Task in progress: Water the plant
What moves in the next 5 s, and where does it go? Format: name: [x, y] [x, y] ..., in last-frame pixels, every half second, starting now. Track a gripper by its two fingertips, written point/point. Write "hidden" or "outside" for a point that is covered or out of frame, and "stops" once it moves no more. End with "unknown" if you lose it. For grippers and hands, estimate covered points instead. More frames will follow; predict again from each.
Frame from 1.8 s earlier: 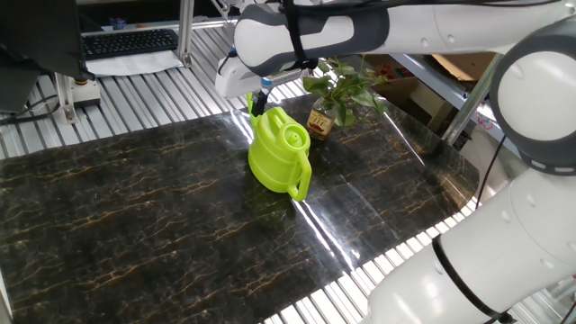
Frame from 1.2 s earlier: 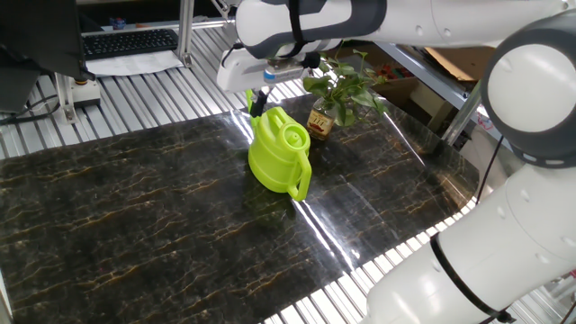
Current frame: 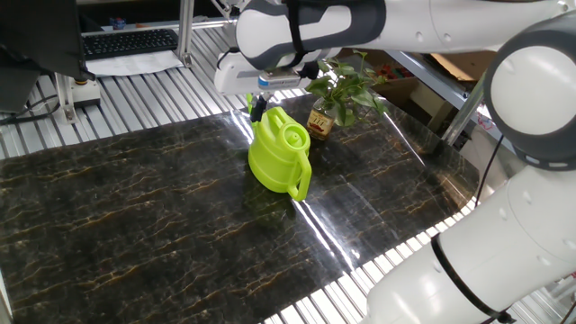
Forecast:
gripper: [255, 120]/[255, 120] [259, 119]/[259, 119] [261, 116]/[261, 116] [264, 109]/[264, 109] [267, 108]/[267, 108] [266, 105]/[266, 105] [271, 103]/[271, 103] [271, 104]/[271, 104] [273, 103]/[273, 103] [276, 105]/[276, 105] [275, 110]/[275, 110]

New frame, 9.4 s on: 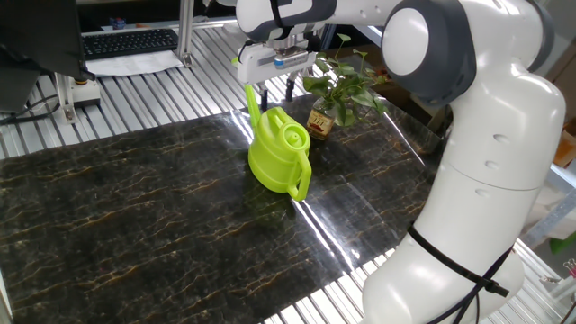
gripper: [277, 105]/[277, 105] [277, 105]/[277, 105] [290, 104]/[263, 110] [299, 116]/[272, 118] [297, 114]/[270, 117] [295, 118]/[268, 121] [294, 121]/[267, 124] stops

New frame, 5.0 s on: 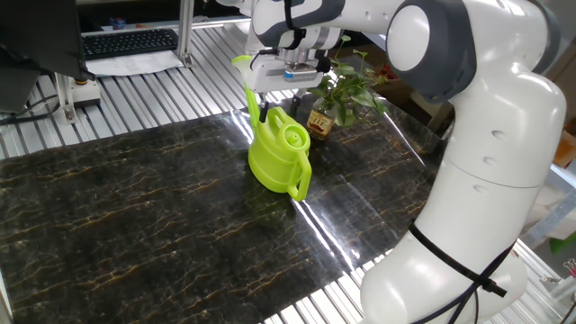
gripper: [290, 118]/[264, 122] [291, 117]/[265, 121] [291, 117]/[265, 121] [291, 117]/[265, 121] [282, 118]/[277, 119] stops

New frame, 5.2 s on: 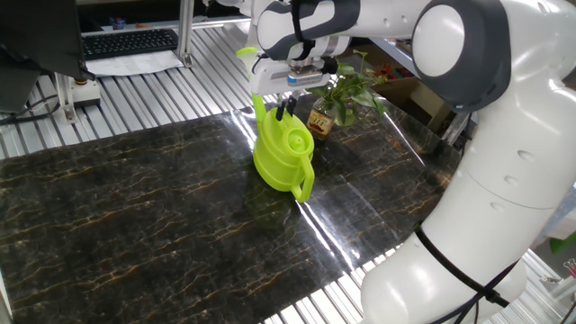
gripper: [286, 118]/[281, 119] [286, 119]/[281, 120] [285, 117]/[280, 118] [285, 117]/[280, 118] [285, 117]/[280, 118] [296, 114]/[268, 120] [296, 112]/[268, 117] [294, 115]/[266, 119] stops

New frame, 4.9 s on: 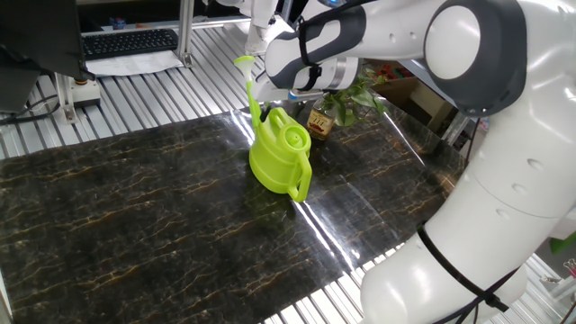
gripper: [292, 117]/[264, 121] [295, 120]/[267, 124] [295, 121]/[267, 125] [295, 121]/[267, 125] [295, 121]/[267, 126] [295, 121]/[267, 126] [295, 121]/[267, 126] [295, 121]/[267, 126] [284, 123]/[278, 124] [287, 111]/[281, 112] [290, 110]/[283, 111]

